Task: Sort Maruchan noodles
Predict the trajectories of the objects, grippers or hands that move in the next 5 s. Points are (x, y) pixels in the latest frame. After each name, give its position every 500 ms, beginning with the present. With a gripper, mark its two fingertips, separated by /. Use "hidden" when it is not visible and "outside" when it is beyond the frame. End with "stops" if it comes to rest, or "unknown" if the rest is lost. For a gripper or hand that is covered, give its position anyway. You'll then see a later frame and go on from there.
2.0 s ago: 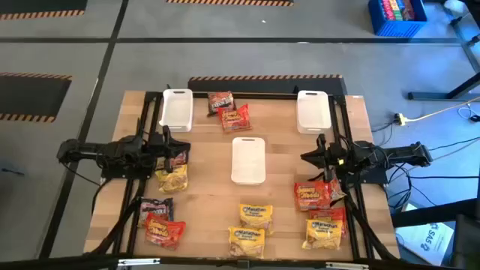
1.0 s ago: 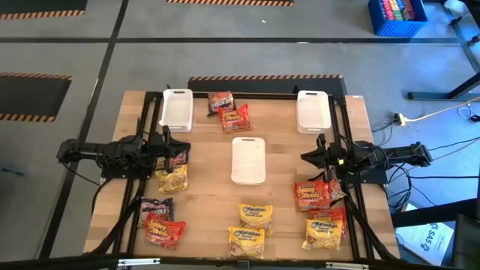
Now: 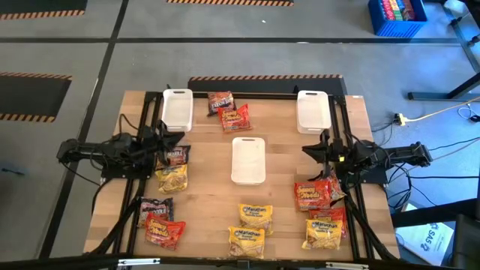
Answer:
red Saucy Noods packet: (313, 195) (313, 195) (313, 195) (313, 195) (313, 195) (313, 195) (313, 195) (313, 195) (313, 194) (301, 186) (300, 185)
robot's left gripper: (185, 133)/(185, 134) (190, 133)/(190, 134) (211, 136)/(212, 137) (222, 150)/(222, 151) (224, 146)/(224, 147) (225, 153)/(225, 154) stops
robot's right gripper: (303, 149)/(303, 148) (304, 148)/(304, 147) (301, 154)/(301, 153) (297, 164)/(297, 156) (302, 170)/(303, 156) (309, 181)/(312, 170) (307, 188)/(310, 176) (307, 193)/(308, 185) (307, 189)/(307, 189) (300, 182)/(300, 182) (299, 175)/(299, 174)

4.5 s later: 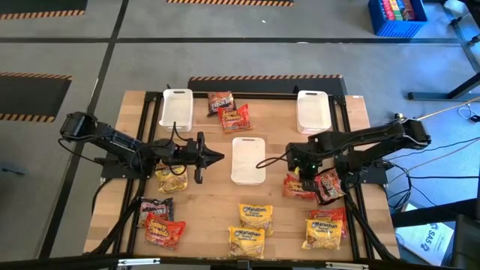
red Saucy Noods packet: (301, 186) (300, 185) (300, 184) (299, 184) (299, 187) (299, 182) (300, 156) (300, 130) (308, 101) (311, 97) (313, 97)
robot's right gripper: (300, 182)/(300, 182) (299, 175)/(299, 174) (299, 179)/(300, 165) (298, 188)/(299, 174) (294, 193)/(294, 185) (293, 190)/(293, 190) (289, 175)/(289, 174) (294, 138)/(295, 137) (308, 100)/(308, 99) (309, 95)/(310, 94) (311, 96)/(311, 95)

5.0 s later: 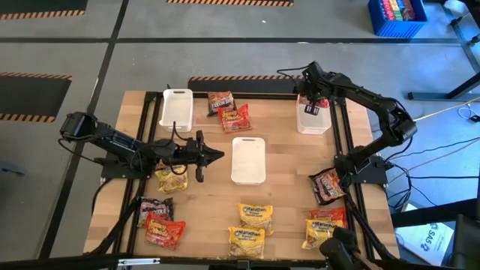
robot's left gripper: (225, 154)/(225, 155) (225, 154)/(225, 155) (225, 154)/(225, 155) (225, 154)/(225, 155) (225, 154)/(225, 155) (225, 154)/(225, 155) (225, 153)/(225, 154) (225, 150)/(225, 153) (224, 142)/(225, 148) (220, 127)/(223, 131) (223, 124)/(226, 128)
robot's right gripper: (311, 96)/(311, 95) (306, 95)/(306, 94) (304, 94)/(304, 93) (305, 100)/(307, 92) (308, 102)/(310, 94) (309, 98)/(311, 92) (309, 98)/(312, 92) (310, 98)/(318, 85) (281, 110)/(286, 96) (256, 114)/(261, 102) (251, 109)/(257, 101)

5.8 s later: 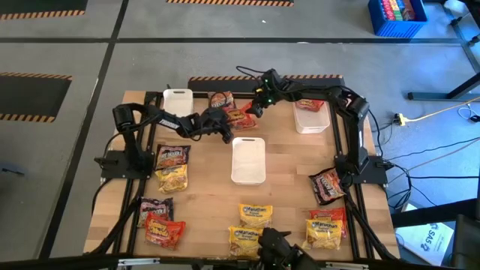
red Saucy Noods packet: (239, 119) (241, 120) (241, 120) (240, 121) (241, 121) (242, 121) (244, 120) (251, 112) (272, 106) (298, 101) (310, 104)
robot's left gripper: (230, 122)/(233, 126) (231, 120)/(234, 124) (226, 119)/(230, 123) (226, 126)/(230, 130) (230, 125)/(233, 129) (231, 123)/(234, 127) (231, 119)/(234, 123) (229, 120)/(232, 125) (231, 134)/(234, 139) (234, 151)/(236, 156) (234, 151)/(236, 156)
robot's right gripper: (245, 112)/(250, 104) (245, 117)/(248, 110) (250, 117)/(255, 109) (247, 123)/(251, 115) (246, 125)/(249, 118) (245, 124)/(246, 121) (247, 120)/(247, 119) (255, 110)/(255, 110) (277, 105)/(277, 105) (302, 101)/(302, 101) (313, 102)/(313, 102)

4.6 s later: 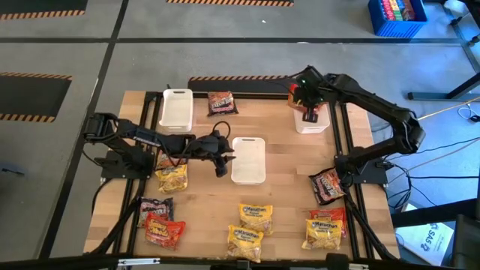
red Saucy Noods packet: (304, 100) (312, 105) (310, 106) (311, 106) stops
robot's right gripper: (305, 101)/(305, 101) (312, 103)/(312, 103) (307, 103)/(307, 103) (309, 104)/(310, 101) (309, 106)/(311, 99) (308, 107)/(310, 101) (312, 104)/(314, 97) (311, 106)/(315, 95) (311, 116)/(312, 111) (313, 121)/(313, 120) (316, 114)/(316, 113)

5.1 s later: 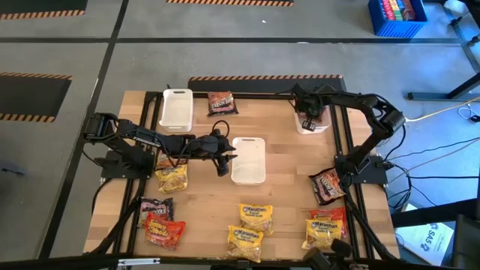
robot's left gripper: (236, 150)/(237, 156) (236, 150)/(237, 156) (237, 149)/(238, 155) (237, 159)/(238, 165) (244, 160)/(245, 166) (246, 161)/(246, 168) (240, 183)/(239, 190) (237, 181)/(236, 190) (238, 177)/(238, 189) (188, 213)/(189, 223) (166, 213)/(168, 225)
robot's right gripper: (315, 113)/(315, 112) (312, 113)/(313, 111) (311, 114)/(315, 108) (305, 119)/(309, 112) (287, 150)/(288, 142) (273, 177)/(272, 168) (269, 182)/(269, 174) (266, 181)/(265, 173) (266, 185)/(265, 170) stops

